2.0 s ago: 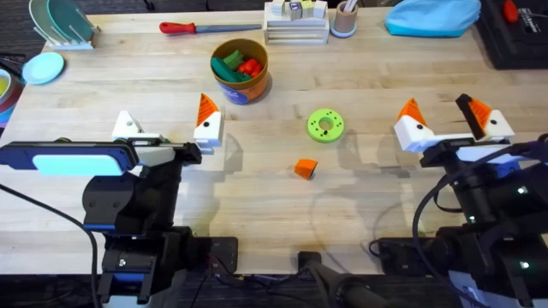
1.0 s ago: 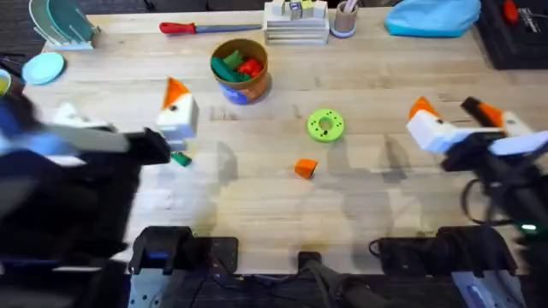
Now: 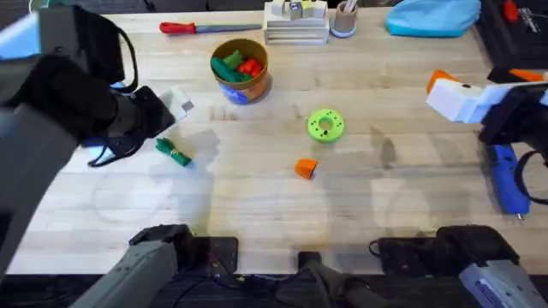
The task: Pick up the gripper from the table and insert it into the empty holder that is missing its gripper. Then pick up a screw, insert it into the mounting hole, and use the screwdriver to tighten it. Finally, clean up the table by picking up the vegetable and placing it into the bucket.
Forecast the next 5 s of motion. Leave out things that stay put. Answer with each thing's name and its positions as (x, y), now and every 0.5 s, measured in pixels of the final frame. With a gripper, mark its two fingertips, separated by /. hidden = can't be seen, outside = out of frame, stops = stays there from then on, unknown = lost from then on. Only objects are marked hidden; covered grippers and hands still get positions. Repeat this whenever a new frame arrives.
left gripper: (124, 103)/(183, 104) (130, 128)/(184, 132) (199, 90)/(267, 90) (203, 89)/(276, 101) (207, 89)/(285, 112) (211, 88)/(295, 123) (206, 98)/(285, 126) (202, 108)/(276, 129) (203, 108)/(276, 130) (202, 108)/(275, 128) (191, 107)/(266, 121)
right gripper: (437, 70)/(493, 70) (437, 69)/(493, 69) (437, 69)/(493, 69) (437, 69)/(493, 69) (437, 69)/(493, 69) (437, 69)/(493, 69) (437, 69)/(493, 69) (437, 69)/(493, 69) (437, 69)/(493, 69) (424, 75)/(477, 74) (363, 111)/(400, 99)

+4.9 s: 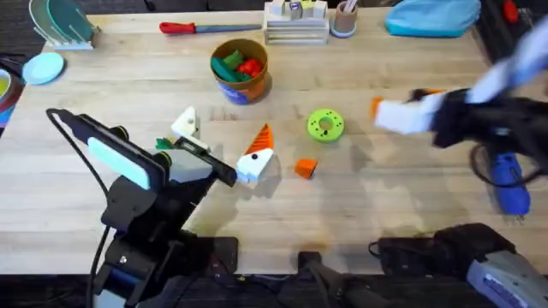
orange gripper finger: (306, 169) (306, 169) (306, 169) (304, 165) (321, 113) (286, 123) (267, 134) (259, 132) (244, 126) (234, 122) (225, 119)
left gripper: (193, 107)/(267, 122) (183, 106)/(259, 118) (179, 106)/(256, 116) (181, 106)/(258, 117) (212, 108)/(283, 142) (242, 120)/(302, 177) (247, 122)/(305, 184) (244, 121)/(302, 179) (231, 116)/(295, 159) (223, 114)/(289, 148) (212, 111)/(282, 136)
right gripper: (374, 99)/(414, 92) (317, 160)/(345, 131) (296, 178)/(313, 153) (296, 171)/(307, 156) (318, 109)/(324, 111) (292, 110)/(297, 119) (278, 117)/(285, 127) (269, 113)/(277, 124) (251, 107)/(258, 119) (239, 100)/(245, 114) (231, 97)/(237, 111)

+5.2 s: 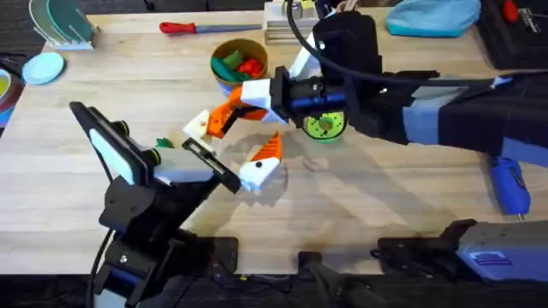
orange gripper finger: (222, 119) (219, 120) (215, 121) (212, 121) (212, 116) (211, 117) (211, 119) (211, 121) (218, 120) (228, 120) (240, 123)
left gripper: (207, 110)/(278, 131) (205, 108)/(277, 128) (202, 106)/(275, 126) (200, 104)/(273, 123) (201, 103)/(275, 123) (202, 104)/(276, 125) (203, 105)/(276, 127) (204, 106)/(277, 129) (208, 106)/(281, 133) (216, 107)/(287, 141) (229, 111)/(296, 156)
right gripper: (230, 97)/(235, 111) (226, 98)/(232, 112) (223, 98)/(229, 113) (219, 99)/(225, 115) (216, 91)/(222, 107) (213, 93)/(220, 109) (209, 97)/(218, 113) (205, 101)/(216, 118) (214, 103)/(239, 120) (233, 102)/(260, 117) (256, 103)/(269, 115)

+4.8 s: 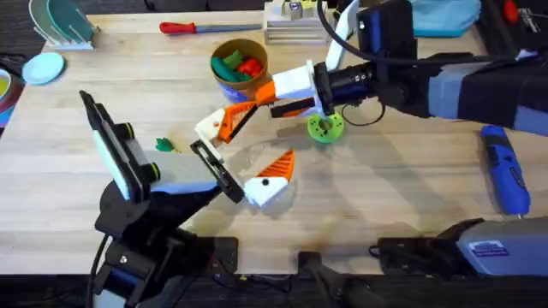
orange gripper finger: (236, 121) (246, 127) (258, 138) (259, 140) (259, 140) (259, 140) (258, 140) (252, 133) (237, 132) (236, 132) (233, 128)
left gripper: (223, 109)/(293, 149) (236, 115)/(301, 166) (248, 122)/(307, 185) (251, 124)/(308, 188) (251, 124)/(308, 188) (251, 124)/(308, 188) (250, 123)/(308, 187) (241, 116)/(304, 172) (234, 114)/(300, 162) (233, 115)/(298, 162) (229, 110)/(297, 158)
right gripper: (255, 99)/(271, 112) (258, 108)/(266, 119) (255, 118)/(264, 127) (254, 128)/(263, 135) (257, 130)/(265, 139) (258, 131)/(265, 140) (258, 132)/(266, 140) (256, 127)/(264, 134) (236, 123)/(243, 133) (235, 122)/(241, 133) (231, 116)/(239, 126)

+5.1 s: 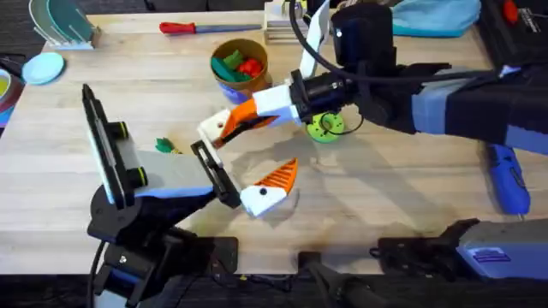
orange gripper finger: (233, 127) (229, 126) (229, 126) (230, 126) (240, 131) stops
left gripper: (228, 110)/(296, 157) (224, 108)/(293, 151) (224, 109)/(292, 150) (224, 109)/(293, 151) (258, 121)/(298, 162) (268, 125)/(300, 164) stops
right gripper: (230, 115)/(238, 125) (227, 112)/(235, 123) (226, 114)/(235, 123) (225, 112)/(235, 124) (221, 118)/(240, 130) (232, 98)/(253, 111) (272, 64)/(292, 81) (314, 82)/(327, 92) (317, 123)/(331, 119) (318, 135)/(330, 128) (321, 136)/(329, 130)

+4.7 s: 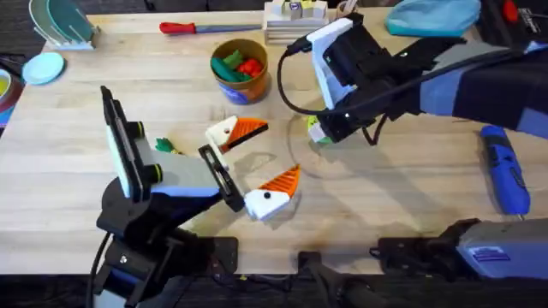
orange gripper finger: (243, 132) (243, 132) (243, 132) (244, 133) (250, 139) (257, 151) hidden (257, 151) (257, 151) hidden (259, 151)
small black screw: hidden hidden hidden hidden (294, 96) (244, 146) hidden hidden hidden hidden hidden
left gripper: (268, 125)/(300, 163) (268, 125)/(300, 164) (268, 125)/(300, 164) (269, 126)/(300, 167) (276, 134)/(303, 179) (283, 148)/(308, 199) stops
right gripper: (319, 137)/(330, 129) (321, 136)/(328, 130) (322, 131)/(326, 127) (314, 111)/(319, 107) (293, 95)/(297, 92) (242, 146)/(247, 142) (235, 148)/(241, 145) (236, 147)/(241, 144) (237, 148)/(242, 145) (229, 154)/(243, 141) (213, 163)/(244, 133)

